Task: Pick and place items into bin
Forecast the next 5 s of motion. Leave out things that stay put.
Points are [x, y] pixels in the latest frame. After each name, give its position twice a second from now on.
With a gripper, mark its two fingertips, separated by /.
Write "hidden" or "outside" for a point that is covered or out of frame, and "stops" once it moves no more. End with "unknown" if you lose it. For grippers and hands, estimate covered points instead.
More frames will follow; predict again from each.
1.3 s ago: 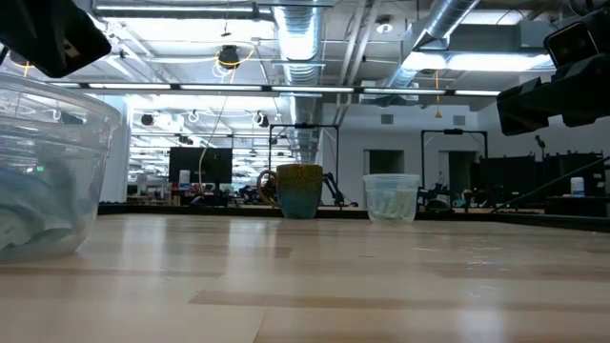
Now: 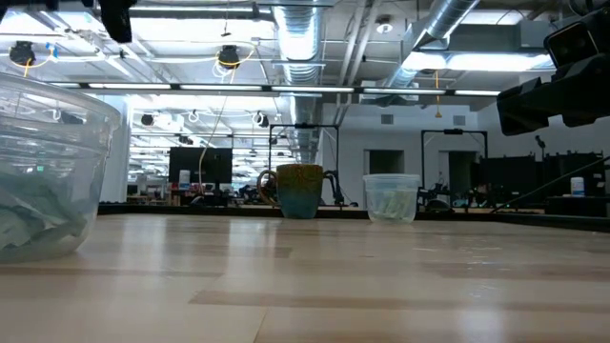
robot's left gripper: outside [175, 52]/[171, 38] [177, 67]/[174, 53] [176, 88]/[174, 75] [168, 103]/[166, 91] [165, 83]/[162, 70] stops

